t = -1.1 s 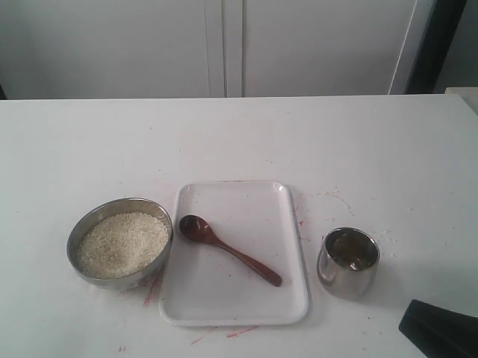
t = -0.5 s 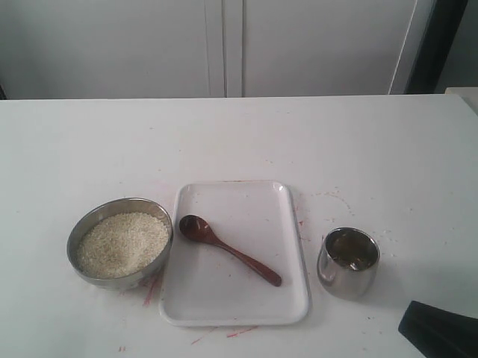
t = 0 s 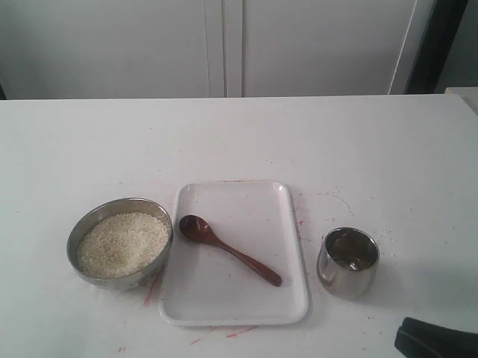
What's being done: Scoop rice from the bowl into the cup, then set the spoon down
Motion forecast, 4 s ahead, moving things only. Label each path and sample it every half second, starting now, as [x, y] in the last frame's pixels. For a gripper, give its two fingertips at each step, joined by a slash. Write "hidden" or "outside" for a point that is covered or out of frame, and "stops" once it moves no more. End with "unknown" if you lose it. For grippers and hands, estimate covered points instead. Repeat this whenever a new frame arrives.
robot's right gripper: [402, 339]/[405, 334] [412, 346]/[416, 341] [457, 305]/[462, 303] outside outside stops

